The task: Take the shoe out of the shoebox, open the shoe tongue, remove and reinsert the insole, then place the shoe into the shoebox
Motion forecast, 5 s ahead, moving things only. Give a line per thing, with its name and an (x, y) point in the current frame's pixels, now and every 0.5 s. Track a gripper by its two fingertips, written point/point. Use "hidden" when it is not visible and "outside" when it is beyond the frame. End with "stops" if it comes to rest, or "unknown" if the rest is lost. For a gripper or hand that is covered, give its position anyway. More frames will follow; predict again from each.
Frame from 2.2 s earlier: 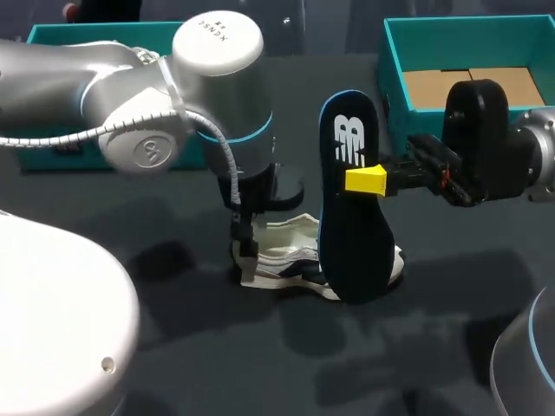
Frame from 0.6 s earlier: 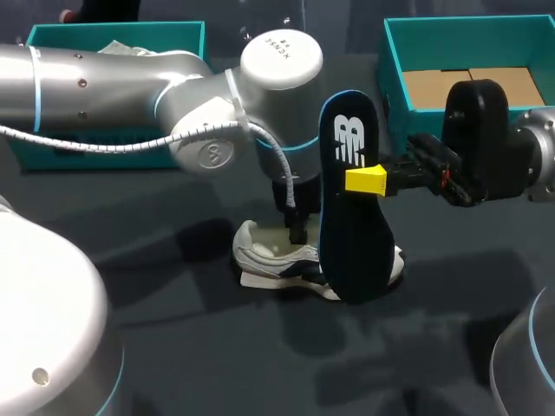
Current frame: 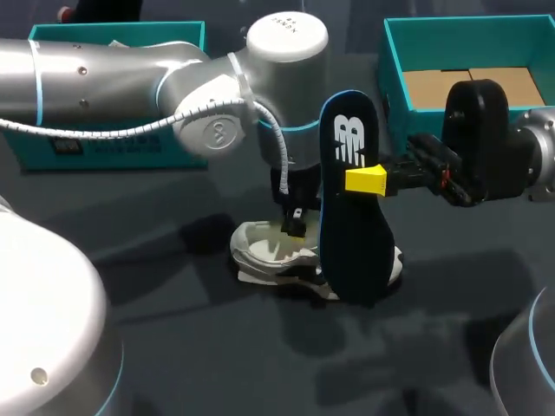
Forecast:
white sneaker: (315, 260) (312, 250) (304, 246) (292, 245) (292, 255) (294, 263) (298, 267) (302, 270) stops
robot's left gripper: (300, 240)/(300, 241) (302, 228)/(301, 230) (296, 212)/(295, 213) (295, 217)/(294, 218) (302, 229)/(300, 230) (305, 239)/(303, 239) (310, 246)/(308, 246) (316, 251)/(314, 251) (341, 238)/(314, 239) (353, 189)/(304, 200) (350, 166)/(304, 185)

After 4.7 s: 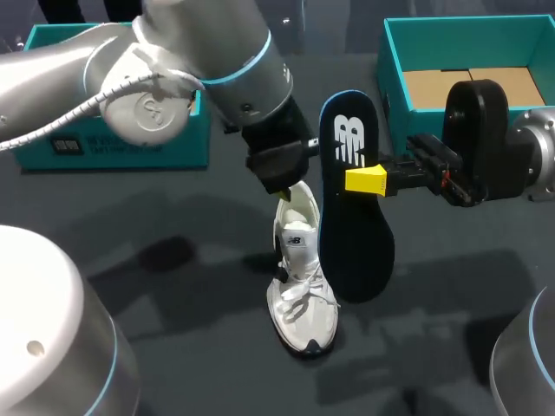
black and blue insole: (354, 199) (361, 193) (368, 187) (369, 181) (370, 166) (379, 146) (376, 138) (371, 133) (362, 143) (353, 145) (345, 146)
robot's left gripper: (342, 185)/(293, 198) (354, 152)/(311, 176) (342, 135)/(309, 167) (328, 127)/(306, 163) (315, 117)/(305, 159) (303, 105)/(298, 147) (305, 101)/(300, 145) (310, 100)/(303, 145) (315, 103)/(307, 148) (326, 112)/(319, 148) (337, 123)/(332, 142)
robot's right gripper: (344, 180)/(342, 178) (344, 180)/(342, 178) (344, 178)/(343, 176) (363, 150)/(362, 149) (361, 134)/(360, 134) (363, 109)/(363, 110) (363, 98)/(363, 100) (356, 92)/(355, 94) (347, 104)/(347, 106) (337, 107)/(337, 110) (330, 108)/(330, 110)

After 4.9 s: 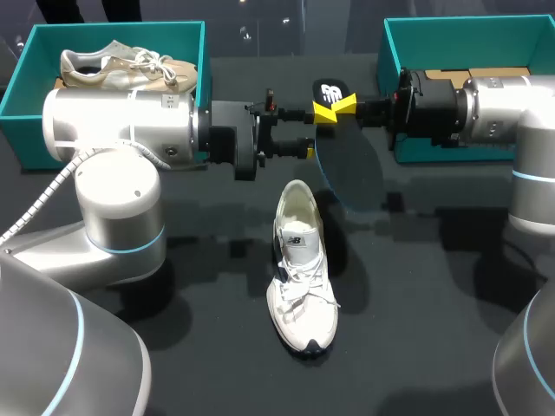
black and blue insole: (346, 146) (343, 146) (340, 143) (327, 147) (309, 147) (299, 137) (298, 121) (294, 118) (290, 129) (291, 140) (293, 155)
robot's left gripper: (335, 120)/(329, 144) (339, 126)/(336, 140) (340, 133)/(339, 135) (330, 134)/(330, 137) (307, 138)/(307, 141) (298, 140)/(297, 144) (298, 129)/(298, 132) (296, 132)/(296, 134) (292, 136)/(292, 137) (295, 139)/(295, 138) (296, 148)/(296, 146)
robot's right gripper: (331, 109)/(331, 111) (326, 108)/(326, 110) (327, 108)/(326, 111) (339, 100)/(335, 123) (369, 106)/(361, 144) (376, 109)/(368, 147) stops

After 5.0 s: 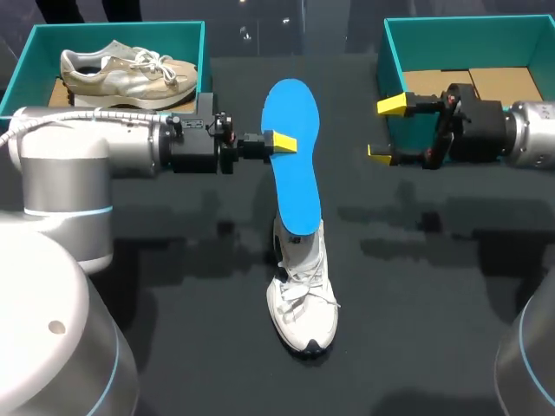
black and blue insole: (293, 155) (296, 162) (300, 164) stops
robot's right gripper: (376, 109)/(368, 147) (376, 109)/(368, 147) (373, 105)/(376, 142) (363, 83)/(385, 119) (336, 72)/(377, 101) (295, 69)/(352, 87) (273, 85)/(338, 90) (259, 90)/(325, 89) (268, 80)/(333, 82) (299, 68)/(362, 82) (319, 72)/(376, 96)

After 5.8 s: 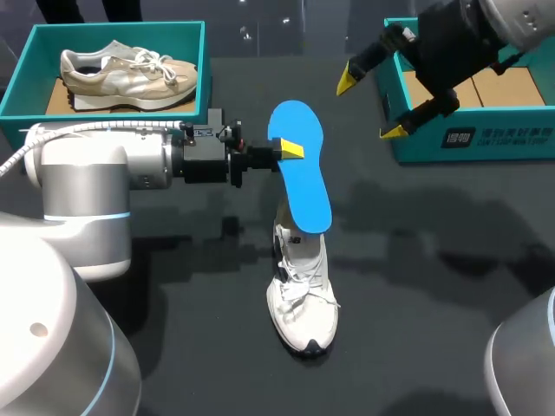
black and blue insole: (300, 165) (299, 163) (298, 162) (294, 155) (289, 122) (284, 98) (277, 87) (270, 89) (269, 109) (271, 128) (280, 139)
robot's left gripper: (303, 155)/(303, 153) (303, 155)/(303, 153) (303, 155)/(303, 153) (297, 149)/(297, 148) (287, 127)/(288, 127) (289, 112)/(289, 112) (282, 99)/(282, 101) (275, 102)/(275, 105) (274, 107)/(274, 111) (273, 121)/(273, 125) (279, 130)/(279, 133)
robot's right gripper: (337, 92)/(376, 129) (343, 98)/(366, 142) (350, 102)/(359, 149) (350, 108)/(356, 154) (349, 109)/(352, 155) (349, 109)/(352, 155) (349, 109)/(352, 155) (349, 109)/(353, 155) (348, 109)/(352, 154) (348, 109)/(352, 155) (343, 113)/(348, 156)

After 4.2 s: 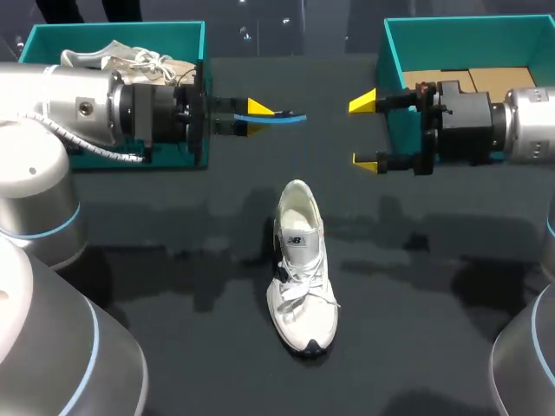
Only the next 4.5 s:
black and blue insole: (269, 117) (274, 134) (284, 141) (293, 139) (302, 138) (308, 137) (309, 138) (317, 140) (324, 135) (327, 126)
robot's left gripper: (274, 117)/(273, 121) (273, 123)/(273, 126) (284, 133)/(284, 136) (296, 131)/(296, 133) (304, 128)/(304, 131) (308, 127)/(308, 129) (307, 129)/(307, 131) (278, 115)/(272, 151) (264, 112)/(253, 162) (247, 123)/(234, 176)
robot's right gripper: (348, 109)/(352, 155) (349, 109)/(352, 155) (336, 121)/(339, 162) (318, 132)/(321, 162) (304, 141)/(306, 159) (297, 141)/(299, 154) (297, 146)/(297, 148) (309, 147)/(309, 149) (313, 144)/(313, 146) (319, 136)/(320, 138)

